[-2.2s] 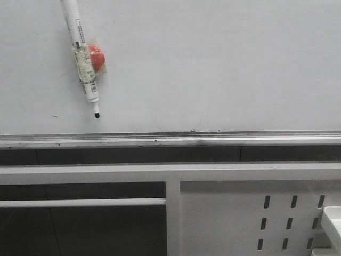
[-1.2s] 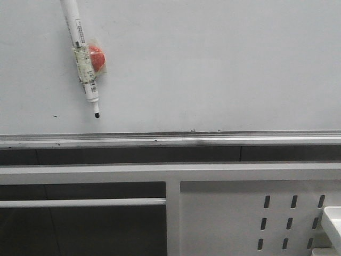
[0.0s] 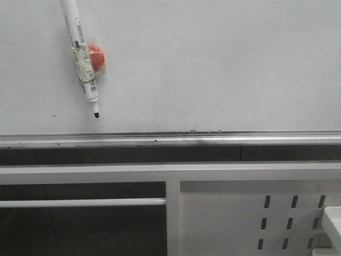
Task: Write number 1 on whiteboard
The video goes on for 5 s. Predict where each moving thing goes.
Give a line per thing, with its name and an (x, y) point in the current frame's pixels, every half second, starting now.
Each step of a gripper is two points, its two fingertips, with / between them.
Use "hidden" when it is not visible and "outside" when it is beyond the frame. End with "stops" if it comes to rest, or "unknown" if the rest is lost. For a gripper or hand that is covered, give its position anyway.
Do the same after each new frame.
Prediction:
white marker with taped red magnet: (83, 54) (83, 54) (83, 54) (83, 54) (83, 54) (83, 54) (83, 54) (85, 55) (118, 63) (159, 72) (169, 73)
left gripper: outside outside outside outside (70, 144)/(48, 139) (99, 98)/(80, 94) (114, 82)/(95, 80) (117, 91)/(103, 89) (128, 106)/(115, 94) (143, 119)/(129, 97) (149, 116)/(137, 92)
right gripper: outside outside outside outside outside outside outside outside outside (277, 36)/(285, 26) (184, 67)/(193, 52)

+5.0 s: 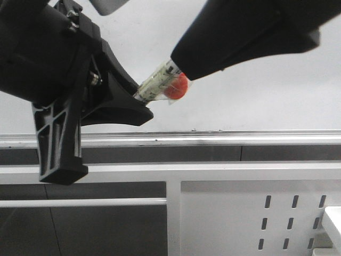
white marker with taped red magnet: (169, 73) (175, 55) (183, 29) (192, 4) hidden hidden (250, 1) (254, 18) (251, 54) (211, 54) (161, 40)
left gripper: (149, 116)/(137, 92) (140, 99)/(128, 77) (126, 72)/(114, 55) (110, 46)/(100, 32) (72, 24)/(63, 14) (42, 7)/(35, 0) outside outside (30, 4)/(21, 0) (61, 40)/(54, 24) (110, 89)/(101, 57)
right gripper: (181, 68)/(190, 53) outside outside outside outside outside outside (266, 10)/(268, 7) (266, 42)/(270, 35) (223, 37)/(228, 30) (168, 18)/(175, 12)

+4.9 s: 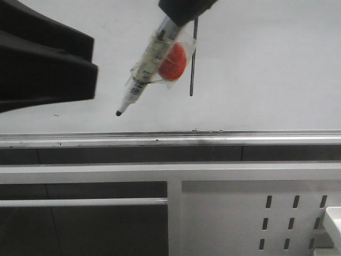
white marker with taped red magnet: (164, 40) (152, 41) (154, 35) (98, 19) (49, 50) (72, 73) (96, 60) (100, 58) stops
left gripper: (96, 82)/(93, 52) (151, 109)/(129, 75) (151, 100)/(128, 76) (113, 73)/(98, 65) (69, 104)/(65, 93) (86, 135)/(92, 113) (120, 118)/(113, 99) (127, 114)/(117, 96) (128, 112)/(124, 94) (99, 99)/(94, 84) (36, 62)/(22, 59)
right gripper: (172, 18)/(178, 12) (157, 20)/(165, 14) (159, 12)/(167, 7) (154, 5)/(150, 0) outside outside outside outside outside outside outside

